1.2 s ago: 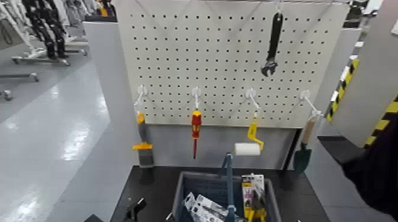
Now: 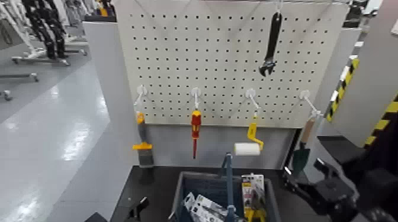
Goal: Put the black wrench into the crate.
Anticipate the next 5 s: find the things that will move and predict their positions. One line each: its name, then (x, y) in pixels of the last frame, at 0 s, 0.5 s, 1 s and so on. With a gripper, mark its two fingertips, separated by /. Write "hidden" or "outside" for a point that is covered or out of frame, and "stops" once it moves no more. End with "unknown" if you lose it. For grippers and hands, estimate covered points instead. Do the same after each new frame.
black adjustable wrench: (272, 45) (273, 45) (274, 45) (274, 44) (273, 44) (271, 45) (274, 40) (279, 30) (276, 49) (268, 111) (263, 152)
robot's left gripper: (148, 202)/(175, 217) (149, 200)/(176, 215) (151, 197)/(178, 213) (152, 196)/(179, 212) stops
robot's right gripper: (284, 173)/(317, 163) (283, 125)/(313, 113) (276, 96)/(303, 82) (264, 78)/(289, 64) (256, 62)/(273, 51) (259, 52)/(260, 51) (263, 48)/(263, 48) (268, 29)/(269, 28) (262, 57)/(263, 57) (261, 116)/(262, 115) (255, 155)/(256, 154)

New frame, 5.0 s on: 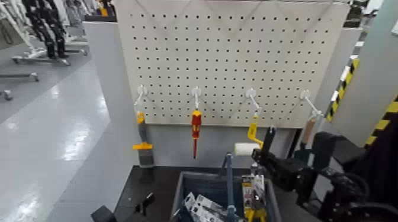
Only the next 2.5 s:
black adjustable wrench: (263, 152) (260, 167) (256, 182) (254, 195) (255, 198) (256, 201)
robot's right gripper: (255, 155)/(256, 154) (245, 179)/(245, 179) (241, 188)/(249, 185) (241, 188)/(262, 181) (255, 190)/(283, 181) (273, 213)/(309, 208)

